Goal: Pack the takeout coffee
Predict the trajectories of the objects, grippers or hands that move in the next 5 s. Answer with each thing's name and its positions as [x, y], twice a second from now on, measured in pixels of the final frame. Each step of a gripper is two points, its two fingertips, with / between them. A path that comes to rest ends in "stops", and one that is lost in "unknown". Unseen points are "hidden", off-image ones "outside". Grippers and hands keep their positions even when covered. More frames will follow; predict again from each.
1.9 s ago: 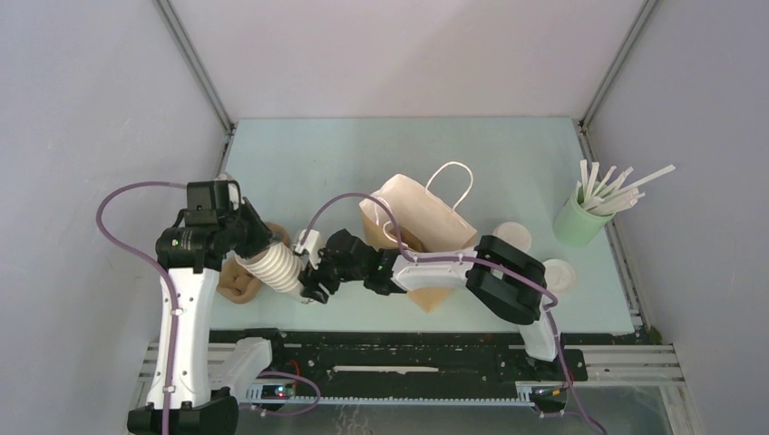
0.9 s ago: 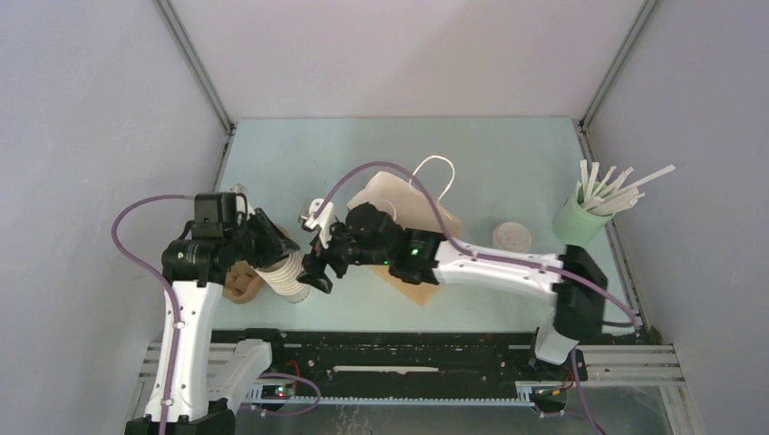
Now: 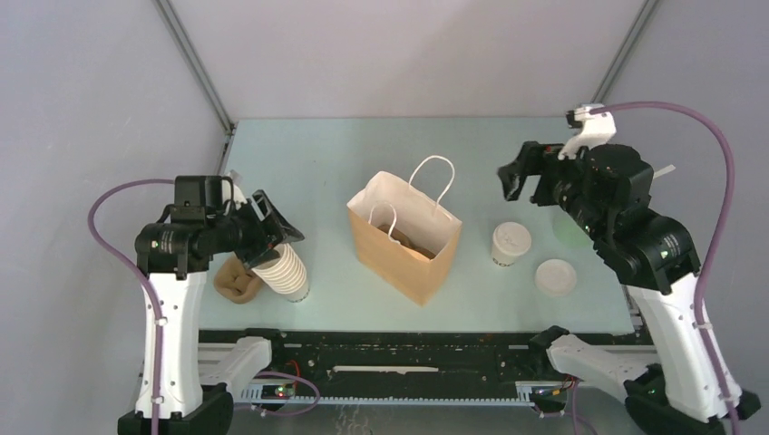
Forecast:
white lidded coffee cup: [511, 244] [511, 244] [511, 244] [512, 245] [511, 245] [511, 245] [511, 245] [513, 244] [511, 235] [511, 228] [518, 215]
robot's left gripper: [280, 253]/[302, 236] [267, 226]/[291, 211] [309, 206]/[332, 197] [310, 204]/[334, 195] [311, 204]/[335, 195] [311, 206]/[335, 197] [313, 205]/[337, 195] [315, 201]/[340, 191] [335, 179]/[358, 175] [366, 184]/[376, 185] [372, 189]/[373, 189]
robot's right gripper: [499, 168]/[540, 165] [515, 213]/[549, 224] [495, 226]/[529, 230] [498, 235]/[533, 236] [496, 231]/[531, 233] [498, 231]/[530, 234] [498, 232]/[530, 235] [501, 232]/[531, 235] [507, 224]/[537, 226] [516, 227]/[547, 225] [524, 223]/[556, 211]

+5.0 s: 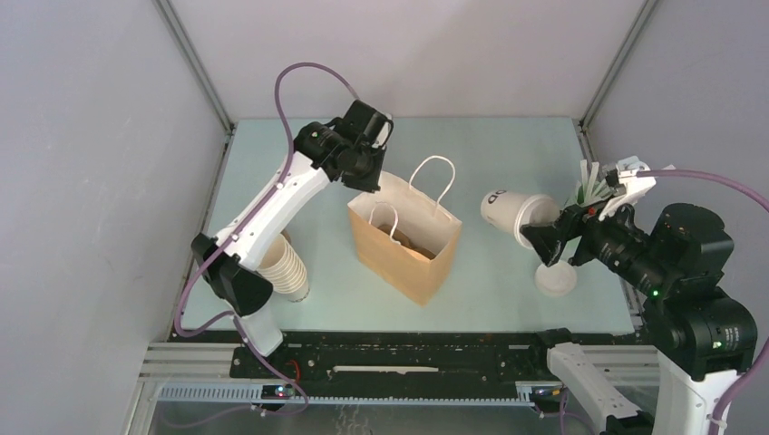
brown paper bag with white handles: [405, 236] [406, 231] [397, 238] [393, 241] [394, 240] [396, 240] [393, 239] [389, 237] stops
white lidded coffee cup: [518, 215] [471, 214] [436, 232] [412, 236] [409, 243] hidden hidden hidden hidden hidden hidden
brown pulp cup carrier: [404, 248] [405, 243] [399, 238] [395, 232] [395, 232] [395, 231] [393, 230] [391, 230] [387, 232] stops
robot's left gripper: [372, 189]/[373, 189] [372, 188]/[372, 188] [363, 208]/[363, 208] [362, 197]/[362, 197] [363, 198]/[363, 198] [363, 199]/[363, 199] [363, 201]/[363, 201] [362, 202]/[362, 202] [354, 220]/[354, 220] [348, 222]/[348, 222] [347, 223]/[347, 223]
robot's right gripper: [525, 223]/[556, 211] [487, 221]/[509, 200] [441, 254]/[459, 224] [416, 248]/[440, 216] [408, 261]/[429, 227] [403, 276]/[418, 241] [400, 273]/[414, 240] [400, 268]/[414, 236] [402, 270]/[413, 237] [384, 271]/[390, 238] [389, 278]/[395, 246]

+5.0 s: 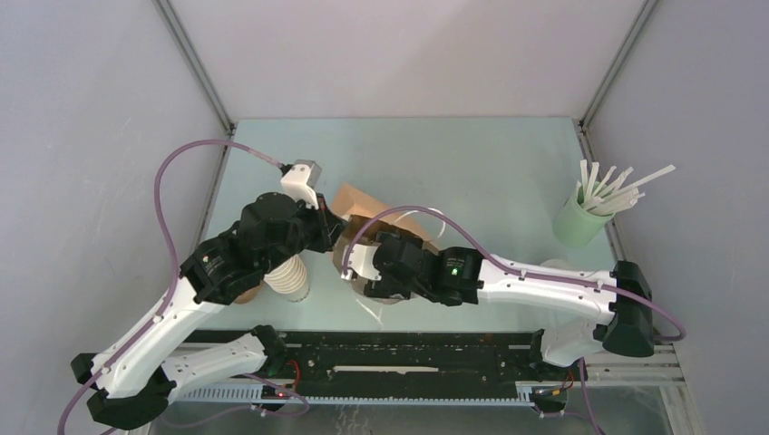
brown paper bag with white handles: [384, 240] [384, 238] [381, 237] [385, 234] [397, 233] [413, 240] [416, 250] [412, 255] stops
brown pulp cup carrier: [384, 233] [384, 233] [383, 233] [386, 232] [397, 231] [412, 235] [413, 242] [411, 245] hidden hidden hidden
robot's left gripper: [347, 223]/[347, 223] [347, 224]/[347, 224] [344, 230]/[344, 230] [355, 226]/[355, 226] [364, 217]/[364, 217] [379, 215]/[379, 215] [368, 238]/[368, 238] [363, 247]/[363, 247] stops
robot's right gripper: [390, 278]/[396, 246] [393, 264]/[403, 234] [389, 272]/[398, 242] [400, 264]/[412, 235] [398, 263]/[410, 234] [418, 260]/[431, 230] [422, 270]/[433, 240] [427, 275]/[434, 244] [422, 277]/[430, 246] [433, 275]/[442, 245] [436, 271]/[445, 242]

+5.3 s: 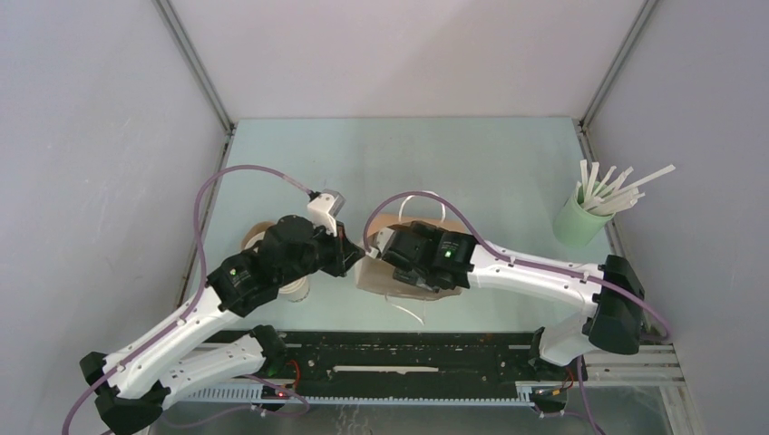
brown paper bag with white handles: [412, 257] [413, 253] [413, 251] [412, 249] [411, 244] [410, 239] [413, 237] [410, 232] stops
brown pulp cup carrier: [410, 246] [408, 245] [407, 245] [406, 244] [405, 240] [404, 235] [405, 234] [402, 233] [400, 231] stops
robot's right gripper: [434, 270]/[444, 241] [434, 265]/[446, 237] [431, 260]/[444, 232] [428, 253]/[440, 225] [426, 250]/[437, 223] [422, 245]/[433, 217] [423, 244]/[433, 217] [416, 241]/[433, 217] [412, 239]/[428, 215] [408, 236]/[420, 210] [413, 243]/[429, 212]

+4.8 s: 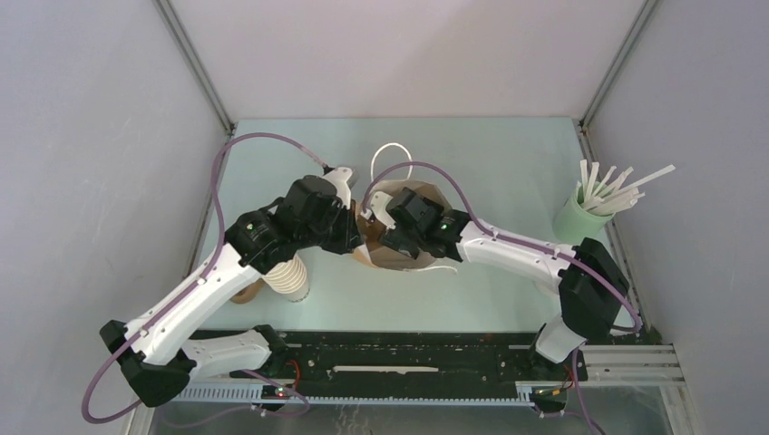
brown paper bag with white handles: [402, 226] [406, 235] [411, 231] [407, 221] [392, 221] stops
white wrapped straw: [585, 187] [585, 187] [585, 187] [585, 187] [585, 187] [585, 187] [585, 187] [585, 187] [583, 184] [555, 137] [460, 171]
robot's left gripper: [363, 240]/[363, 240] [361, 242]/[361, 242] [362, 244]/[362, 244] [363, 232]/[363, 232] [351, 222]/[356, 218] [320, 214]/[343, 201] [288, 220]/[314, 219] [279, 225]/[307, 225] [289, 215]/[316, 213] [303, 202]/[329, 199] [294, 190]/[321, 186]
robot's right gripper: [409, 238]/[424, 210] [413, 251]/[429, 219] [412, 255]/[436, 220] [459, 210]/[497, 187] [476, 206]/[515, 193] [490, 192]/[531, 185] [552, 172]/[586, 183] [564, 186]/[581, 189] [586, 173]/[586, 173] [589, 141]/[589, 141] [484, 166]/[484, 166]

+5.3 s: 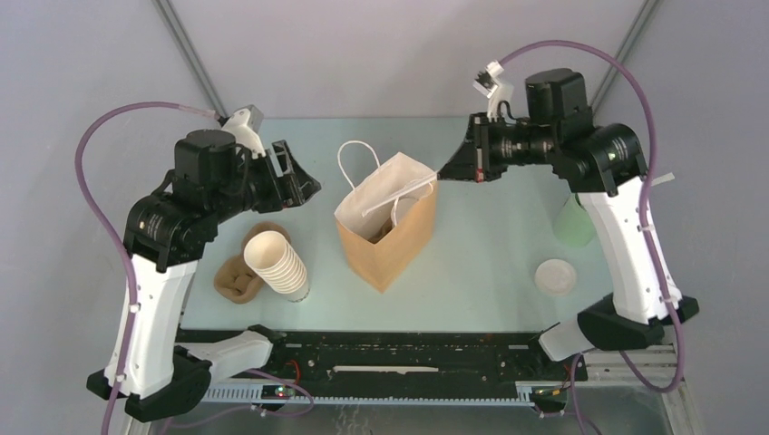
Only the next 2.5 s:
white wrapped straw: [401, 196] [385, 215] [375, 213] hidden hidden hidden
robot's left gripper: [291, 189]/[318, 184] [280, 191]/[307, 185] [280, 191]/[306, 185] [276, 191]/[302, 186] [265, 181]/[295, 174] [193, 152]/[230, 138]
robot's right gripper: [440, 175]/[440, 175] [400, 198]/[400, 198] [388, 193]/[388, 193] [381, 158]/[401, 162] [469, 134]/[497, 145] [528, 151]/[561, 148]

